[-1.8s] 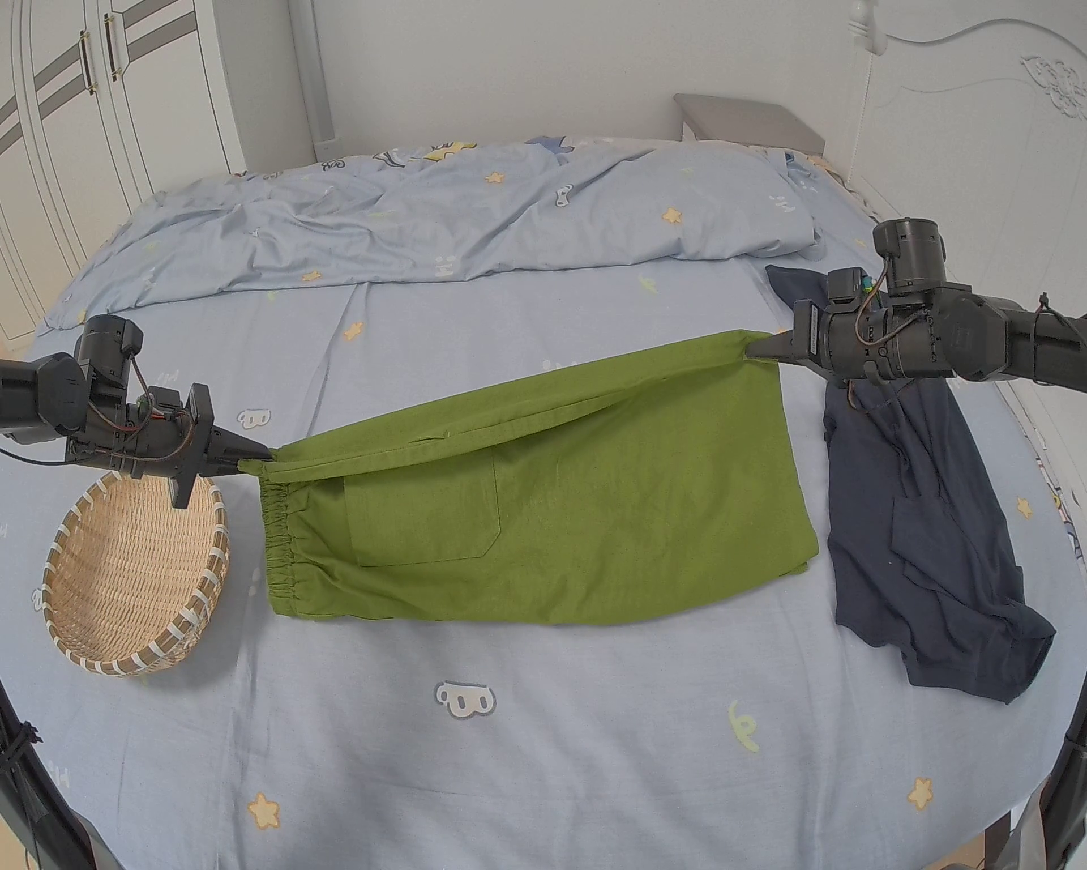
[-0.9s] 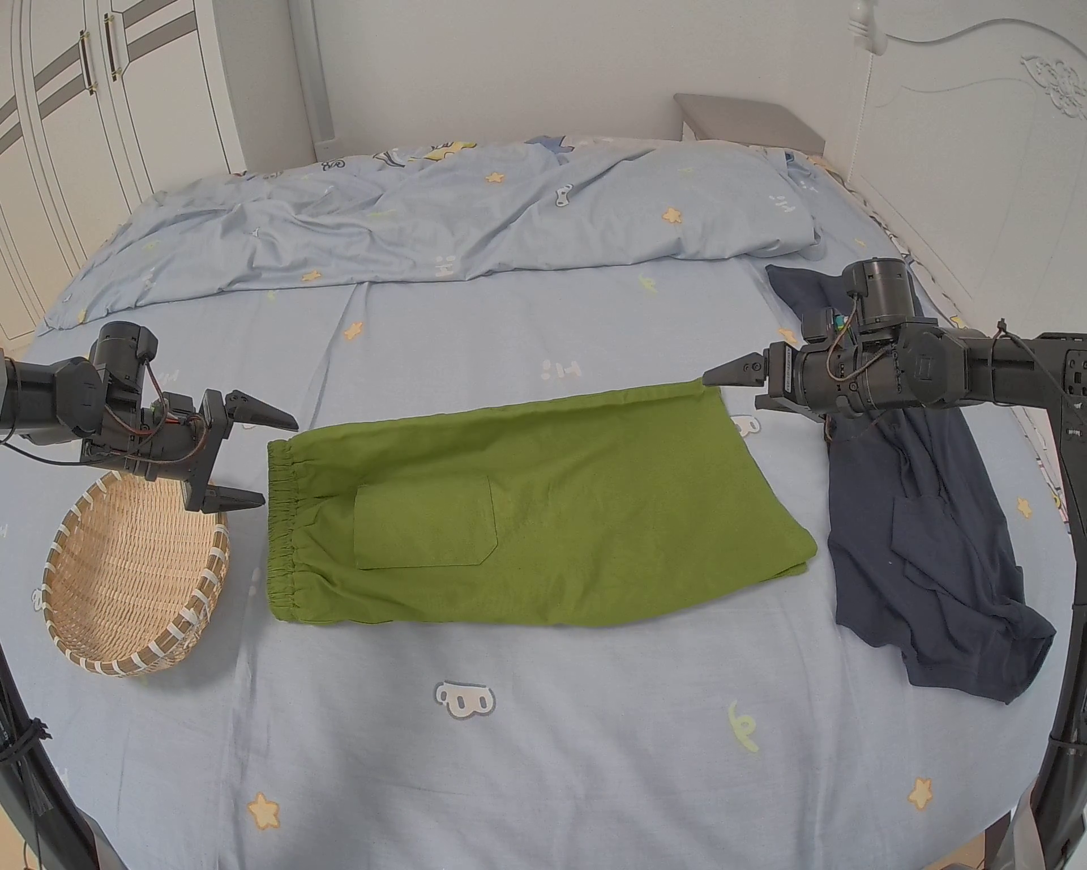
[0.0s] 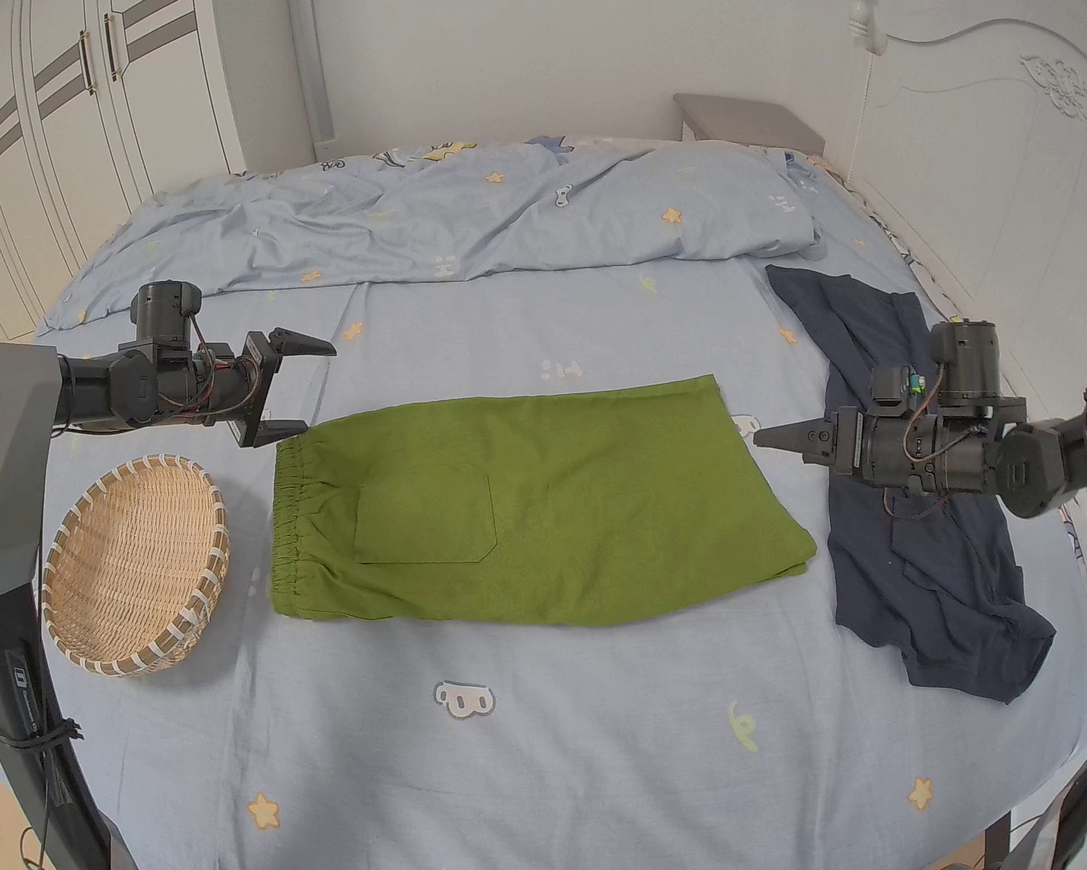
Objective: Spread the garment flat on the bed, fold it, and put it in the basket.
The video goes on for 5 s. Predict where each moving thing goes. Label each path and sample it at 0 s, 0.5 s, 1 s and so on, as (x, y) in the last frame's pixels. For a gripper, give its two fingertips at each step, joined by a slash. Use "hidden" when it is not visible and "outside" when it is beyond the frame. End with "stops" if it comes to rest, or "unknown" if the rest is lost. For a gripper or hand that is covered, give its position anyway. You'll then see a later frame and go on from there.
green shorts: (537, 506) (537, 506) (537, 506) (537, 506) (537, 506) (537, 506) (536, 506) (530, 506) (516, 506) stops
robot's left gripper: (300, 420)/(326, 350) (288, 400)/(314, 326) (270, 511)/(306, 450) (258, 550)/(305, 514) (286, 558)/(336, 528) (301, 550)/(334, 506) (306, 536)/(324, 509) (304, 527)/(309, 518) (281, 507)/(287, 498) stops
robot's right gripper: (752, 440)/(798, 456) (787, 438)/(826, 453) (806, 422)/(841, 438) (800, 434)/(834, 446) (799, 436)/(832, 447) (796, 438)/(830, 449) (792, 440)/(828, 452) (792, 441)/(828, 453) (774, 476)/(814, 493) (743, 529)/(786, 547) (728, 555)/(767, 578)

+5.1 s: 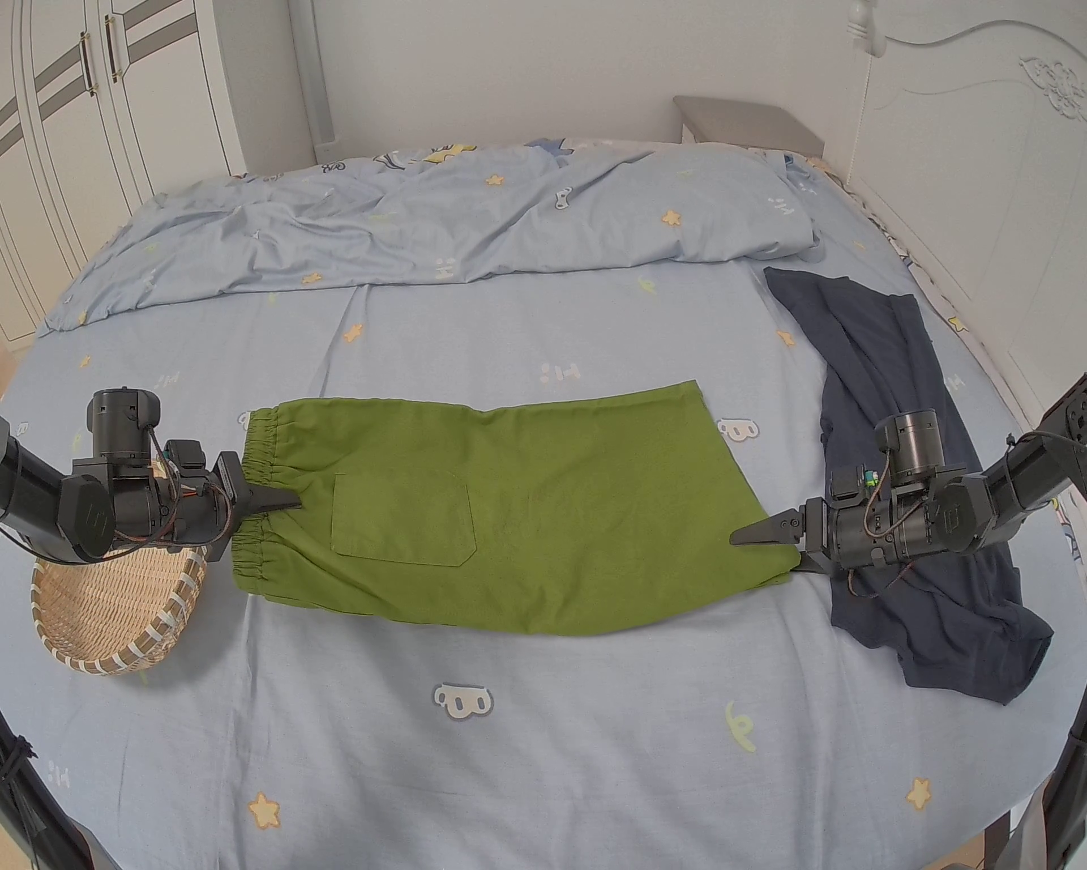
green shorts: (513, 510) (517, 538) (520, 566) (523, 612) (522, 710) (505, 719) (467, 714) (446, 711) (469, 702) (527, 711) (553, 719)
robot's left gripper: (285, 504)/(291, 496) (286, 505)/(292, 497) (284, 513)/(289, 503) (265, 582)/(272, 575) (251, 689)/(258, 684) (239, 686)/(247, 683) (192, 632)/(202, 630) (170, 615)/(180, 615) (271, 613)/(286, 615) (463, 640)/(486, 641) (579, 683)/(602, 682)
robot's right gripper: (724, 557)/(763, 580) (743, 566)/(751, 573) (757, 563)/(761, 566) (804, 674)/(807, 675) (817, 793)/(820, 792) (805, 780)/(832, 770) (822, 619)/(853, 619) (824, 616)/(855, 615) (824, 616)/(854, 614) (815, 627)/(849, 621) (812, 631)/(847, 625)

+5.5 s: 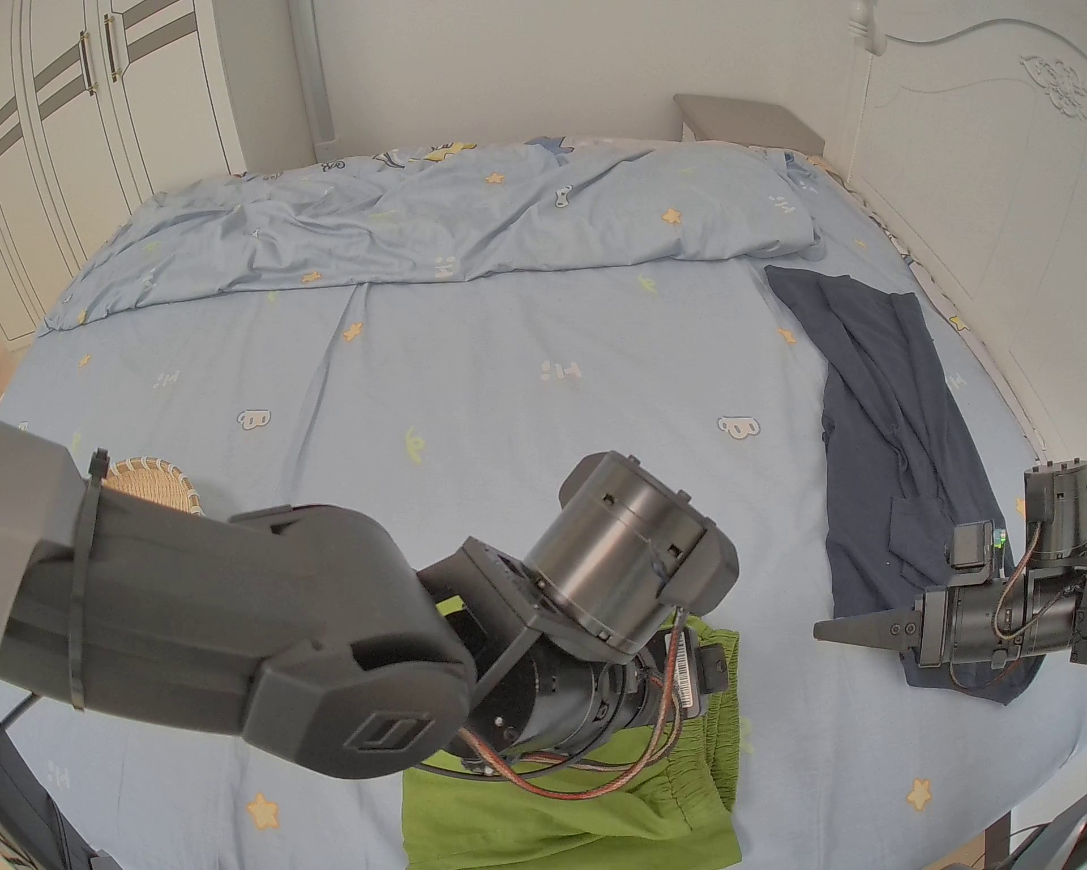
green shorts: (569, 726) (569, 727) (569, 727) (569, 727) (574, 731) (539, 722) (463, 685) (444, 679) (440, 683) (457, 700) (462, 705)
round wicker basket: (119, 566) (119, 566) (119, 566) (119, 566) (119, 566) (119, 566) (119, 566) (134, 570) (153, 574) (212, 585) (243, 590)
robot's left gripper: (585, 686)/(714, 664) (502, 684)/(618, 650) (373, 673)/(439, 642) (429, 727)/(497, 714) (472, 756)/(540, 752) (461, 726)/(468, 725) (378, 669)/(385, 665) (359, 650)/(365, 647) (371, 664)/(378, 662) (388, 688)/(395, 686) (441, 690)/(450, 691)

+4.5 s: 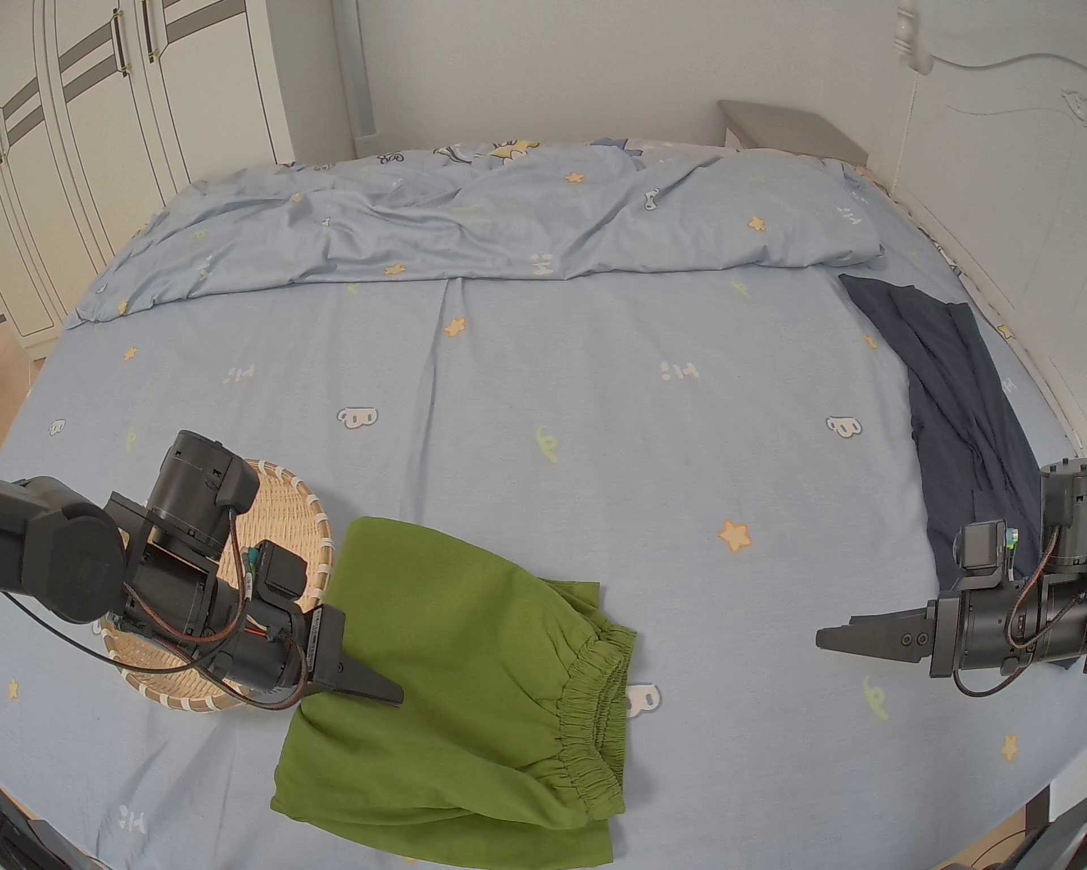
green shorts: (457, 700) (462, 705) (377, 597) (292, 489) (251, 506) (251, 566) (263, 592) (262, 582) (256, 580) stops
round wicker basket: (212, 585) (243, 590) (243, 590) (243, 590) (243, 589) (243, 585) (243, 580) (241, 576) (234, 575) stops
robot's left gripper: (388, 688)/(395, 686) (441, 690)/(450, 691) (359, 516)/(366, 515) (221, 377)/(226, 373) (179, 422)/(183, 418) (180, 528)/(184, 524) (207, 565)/(212, 562) (230, 566)/(235, 563) (203, 573)/(256, 538) (175, 522)/(231, 487) (97, 517)/(161, 502)
robot's right gripper: (814, 641)/(845, 626) (814, 640)/(845, 626) (815, 637)/(847, 624) (816, 635)/(848, 622) (814, 639)/(845, 625) (813, 641)/(845, 627) (812, 645)/(843, 629) (811, 646)/(842, 631) (810, 648)/(842, 632) (813, 644)/(846, 627) (901, 680)/(927, 626)

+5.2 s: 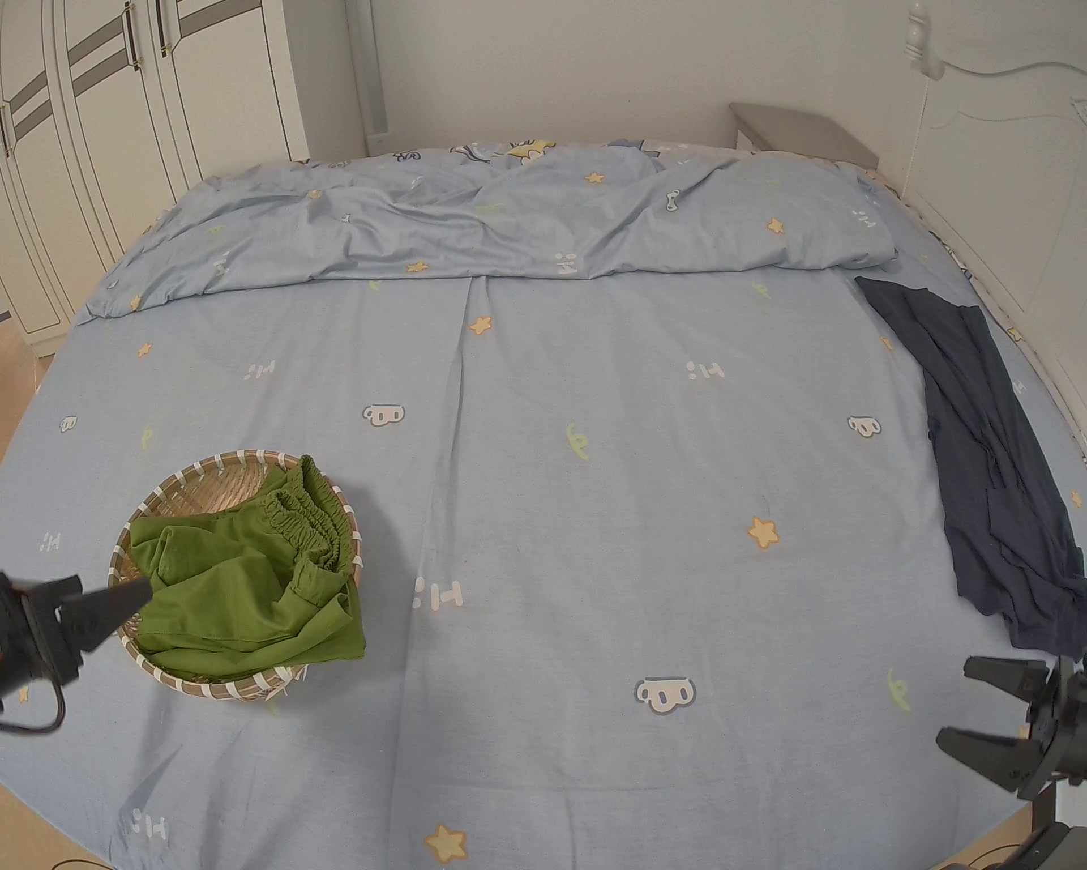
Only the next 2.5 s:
robot's left gripper: (76, 572)/(141, 574) (48, 713)/(115, 744) (41, 730)/(99, 749) (53, 729)/(134, 780) stops
robot's right gripper: (933, 735)/(960, 666) (946, 846)/(982, 762) (1026, 718)/(1072, 687) (1042, 702)/outside (1037, 714)/(1083, 685) (1025, 726)/(1082, 687)

